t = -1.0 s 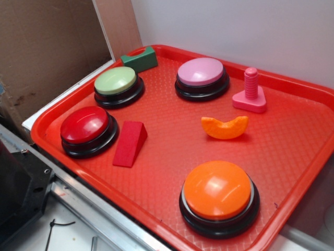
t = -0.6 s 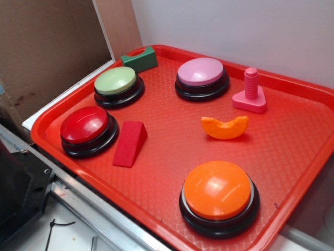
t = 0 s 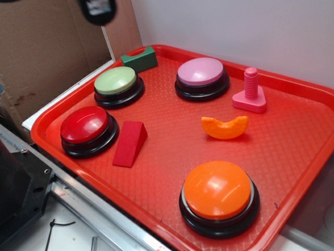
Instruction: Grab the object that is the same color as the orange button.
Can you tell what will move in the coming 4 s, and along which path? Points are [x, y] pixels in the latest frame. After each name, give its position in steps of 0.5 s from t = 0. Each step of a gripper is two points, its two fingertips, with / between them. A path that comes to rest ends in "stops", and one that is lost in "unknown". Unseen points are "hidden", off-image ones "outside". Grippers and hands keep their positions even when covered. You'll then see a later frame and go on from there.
orange toy fruit slice: [225, 129] [225, 129] [225, 129] [225, 129] [225, 129] [225, 128] [224, 127] [225, 128] [190, 94]
robot's right gripper: [99, 0]/[109, 24] [153, 30]/[145, 70] [178, 34]/[177, 71] [206, 21]/[217, 48] [207, 77]/[217, 109] [219, 110]/[225, 141] [217, 129]/[223, 158] [215, 135]/[218, 150] [171, 105]/[181, 118]

